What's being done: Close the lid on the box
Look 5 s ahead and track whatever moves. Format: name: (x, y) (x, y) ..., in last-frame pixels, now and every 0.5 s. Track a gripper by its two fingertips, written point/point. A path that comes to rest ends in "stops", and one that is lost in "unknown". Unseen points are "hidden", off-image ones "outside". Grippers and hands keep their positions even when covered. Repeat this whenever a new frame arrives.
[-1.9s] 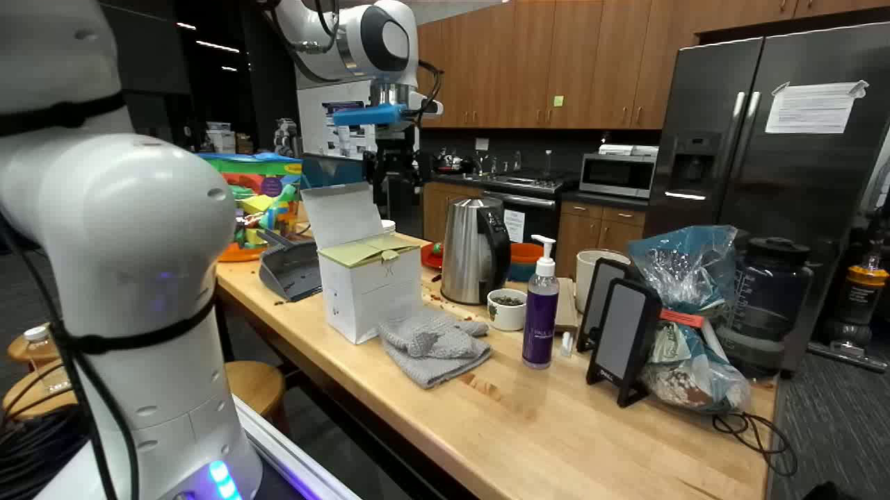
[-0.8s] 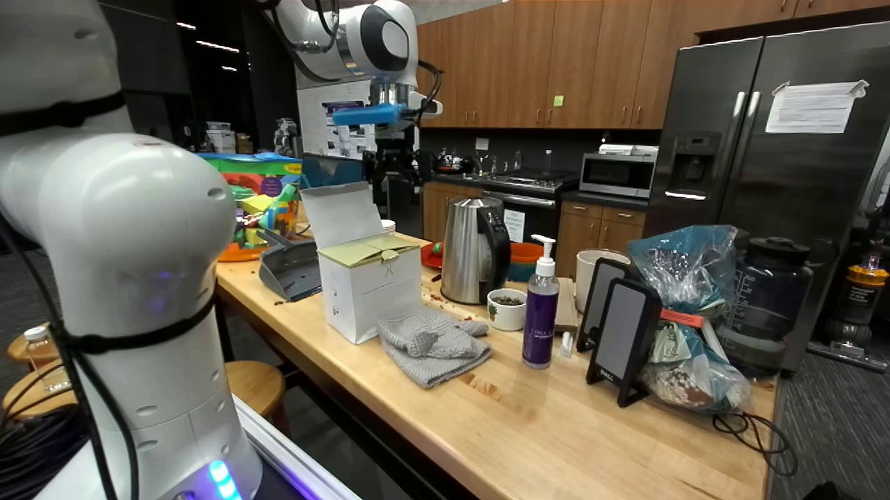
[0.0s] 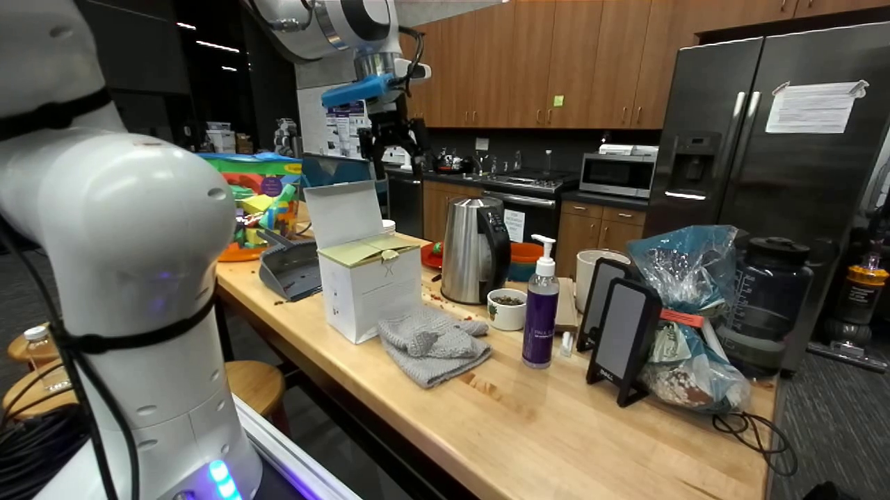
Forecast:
gripper: (417, 177)/(383, 180) (403, 153)/(370, 160) (388, 147)/(357, 156) (384, 148)/(357, 158) (375, 153)/(352, 168) (364, 169)/(340, 183) (367, 181)/(343, 194) (376, 184)/(352, 196) (385, 183)/(362, 195) (392, 185)/(369, 194) (399, 188)/(377, 195)

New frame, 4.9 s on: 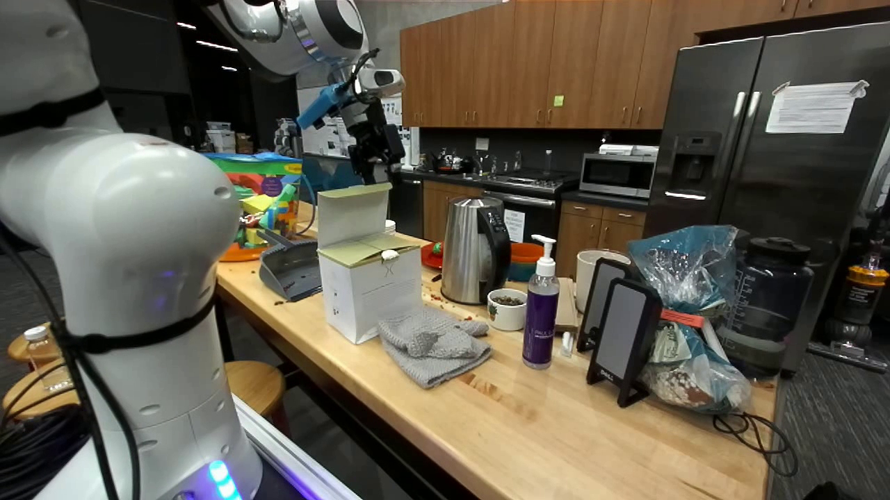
white box with green lid: (366, 265) (370, 283) stops
gripper: (398, 187)/(375, 195) (407, 190)/(384, 197) (411, 193)/(387, 200) (408, 203)/(381, 208) (400, 214)/(368, 215) (402, 224)/(369, 222) (404, 231)/(371, 226) (402, 242)/(370, 234) (408, 242)/(377, 233) (411, 245)/(381, 234) (414, 248)/(385, 234)

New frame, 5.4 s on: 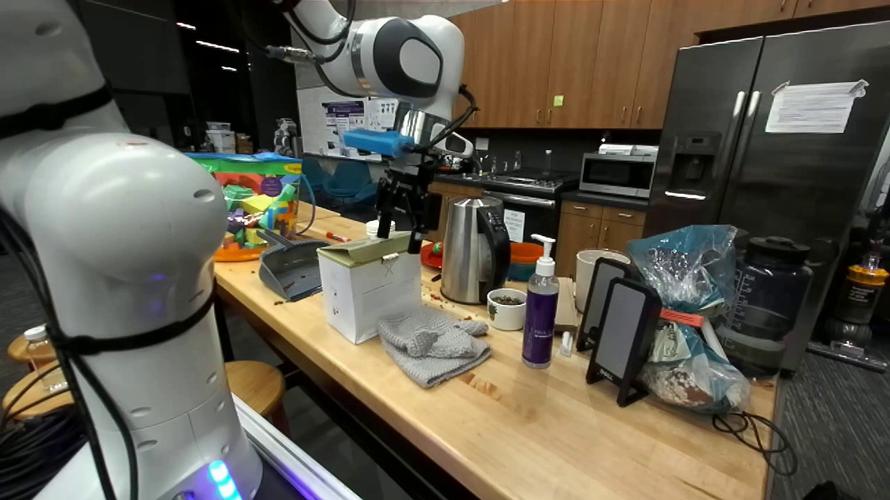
gripper: (412, 254)/(383, 240) (412, 261)/(383, 246) (415, 255)/(386, 241) (425, 238)/(396, 223) (430, 243)/(402, 227) (431, 259)/(404, 242) (432, 267)/(406, 249) (431, 270)/(407, 250) (426, 269)/(400, 247) (423, 268)/(395, 245) (421, 268)/(392, 245)

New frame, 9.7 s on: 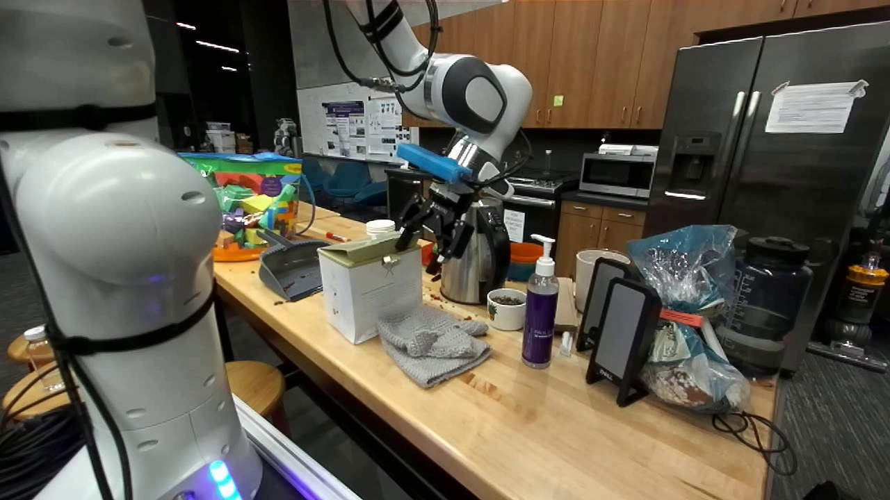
gripper: (428, 274)/(400, 252) (431, 272)/(402, 250) (433, 270)/(403, 249) (440, 263)/(408, 244) (440, 249)/(406, 233) (424, 248)/(389, 234) (419, 251)/(384, 237) (418, 254)/(383, 240) (417, 264)/(382, 249) stops

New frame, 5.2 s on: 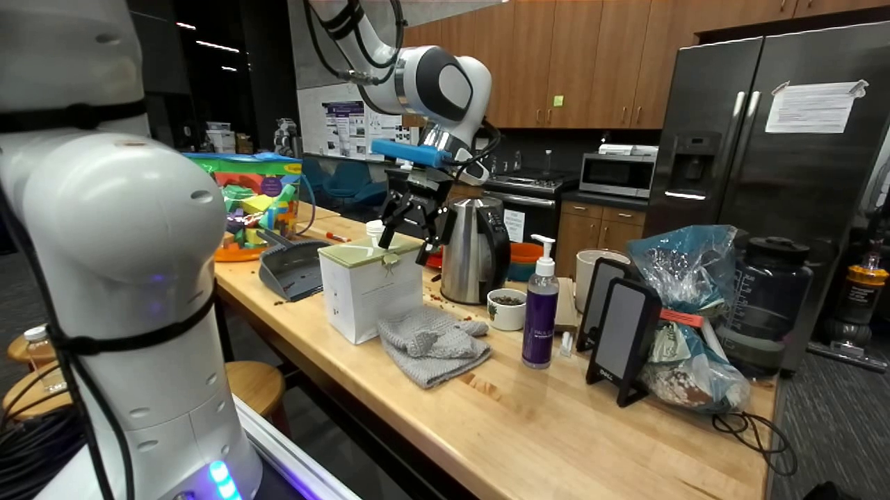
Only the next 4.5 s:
gripper: (418, 265)/(384, 250) (422, 250)/(387, 237) (425, 227)/(389, 219) (423, 213)/(385, 208) (422, 215)/(384, 212) (426, 218)/(384, 218) (430, 216)/(383, 217) (434, 212)/(383, 216) (438, 218)/(387, 223) (439, 220)/(388, 225)

